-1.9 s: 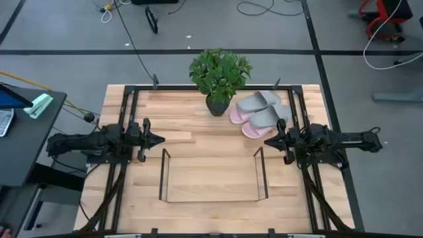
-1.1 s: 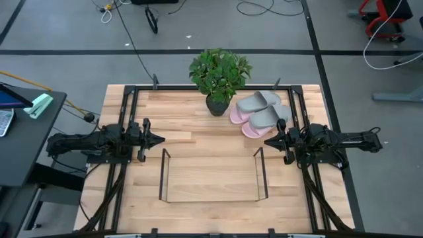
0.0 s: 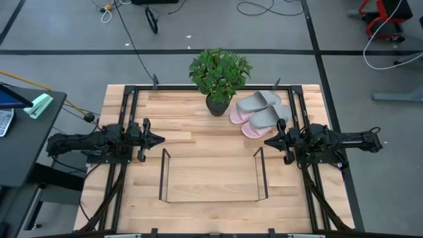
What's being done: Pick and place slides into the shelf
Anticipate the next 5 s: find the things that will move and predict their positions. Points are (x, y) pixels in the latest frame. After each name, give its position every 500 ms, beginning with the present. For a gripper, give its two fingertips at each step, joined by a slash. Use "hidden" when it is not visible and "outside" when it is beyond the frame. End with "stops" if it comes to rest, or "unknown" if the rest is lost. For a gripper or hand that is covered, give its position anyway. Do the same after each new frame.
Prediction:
robot's left gripper: (165, 139)/(165, 140) (165, 139)/(165, 141) (165, 139)/(165, 140) (165, 139)/(165, 141) (165, 139)/(165, 140) (165, 139)/(165, 140) (154, 123)/(154, 123) (150, 121)/(150, 122) (149, 113)/(148, 114) (152, 104)/(152, 104) (168, 93)/(168, 94)
robot's right gripper: (264, 143)/(264, 142) (264, 143)/(264, 142) (264, 143)/(264, 142) (264, 143)/(264, 142) (264, 143)/(264, 142) (264, 143)/(264, 142) (268, 133)/(268, 132) (273, 128)/(273, 127) (277, 117)/(276, 115) (293, 93)/(293, 92) (298, 89)/(298, 88)

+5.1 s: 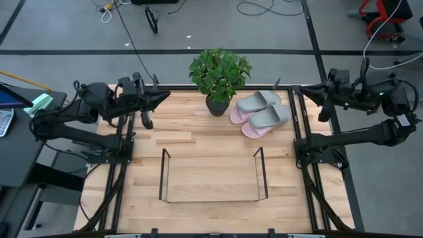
robot's left gripper: (170, 91)/(171, 92) (180, 93)/(180, 93) (180, 89)/(180, 90) (172, 81)/(173, 82) (171, 85)/(171, 86) stops
robot's right gripper: (297, 90)/(297, 89) (295, 92)/(295, 91) (282, 96)/(283, 95) (282, 96)/(283, 95) (281, 107)/(282, 107) (277, 113)/(282, 113) (280, 110)/(290, 110) stops

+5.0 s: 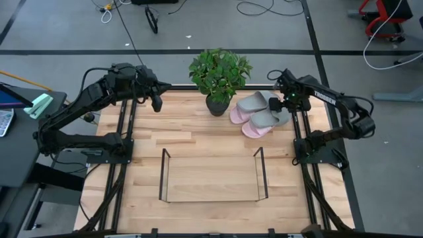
gray slide sandal: (270, 118) (270, 118) (263, 121) (260, 123) (257, 123) (254, 124) (254, 124) (254, 125) (251, 126) stops
pink slide sandal: (262, 124) (262, 124) (255, 128) (252, 129) (250, 131) (248, 131) (247, 132) (247, 132) (245, 133) (242, 134) (241, 134)
robot's right gripper: (279, 112)/(290, 112) (276, 115)/(287, 114) (269, 116)/(278, 116) (267, 116)/(275, 117) (264, 116)/(271, 117) (265, 116)/(271, 116) (260, 110)/(267, 110) (260, 117)/(268, 117) (256, 119)/(261, 119) (257, 118)/(258, 118) (258, 113)/(258, 113)

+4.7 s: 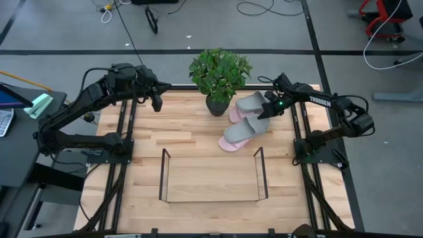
gray slide sandal: (247, 129) (250, 127) (254, 125) (255, 133) (252, 154) (246, 164) (245, 169) (246, 171) (246, 175) stops
robot's right gripper: (257, 118)/(257, 118) (261, 107)/(261, 107) (275, 99)/(274, 99) (263, 121)/(263, 121) (256, 145)/(256, 145) (246, 155)/(246, 155) (245, 160)/(245, 160) (245, 162)/(245, 162) (247, 168)/(247, 168) (242, 167)/(242, 167) (243, 168)/(243, 168)

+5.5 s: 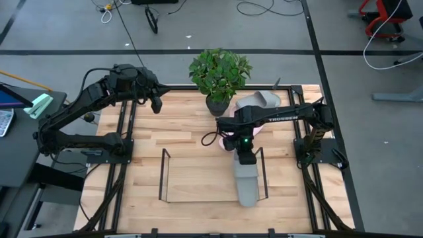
robot's right gripper: (242, 162)/(242, 162) (241, 160)/(241, 160) (240, 159)/(240, 159) (243, 161)/(243, 161) (242, 162)/(242, 160) (244, 161)/(243, 155) (247, 150)/(248, 142) (265, 110)/(272, 106) (270, 107)/(278, 108) (270, 101)/(279, 104) (270, 94)/(280, 98)

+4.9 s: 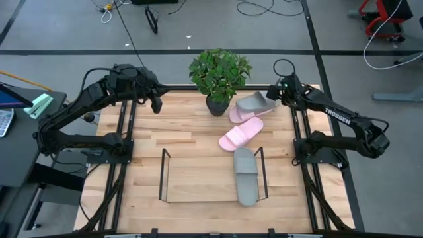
gray slide sandal: (258, 102) (258, 102) (258, 102) (259, 102) (259, 103) (258, 103) (263, 99) (271, 91) (274, 80) (269, 96) (246, 127)
robot's right gripper: (271, 95)/(281, 99) (266, 96)/(276, 100) (268, 98)/(277, 101) (267, 101)/(277, 104) (266, 102)/(273, 104) (270, 103)/(271, 103) (272, 97)/(273, 97) (282, 81)/(282, 81) (286, 69)/(287, 69) (281, 80)/(281, 79) (252, 111)/(252, 110)

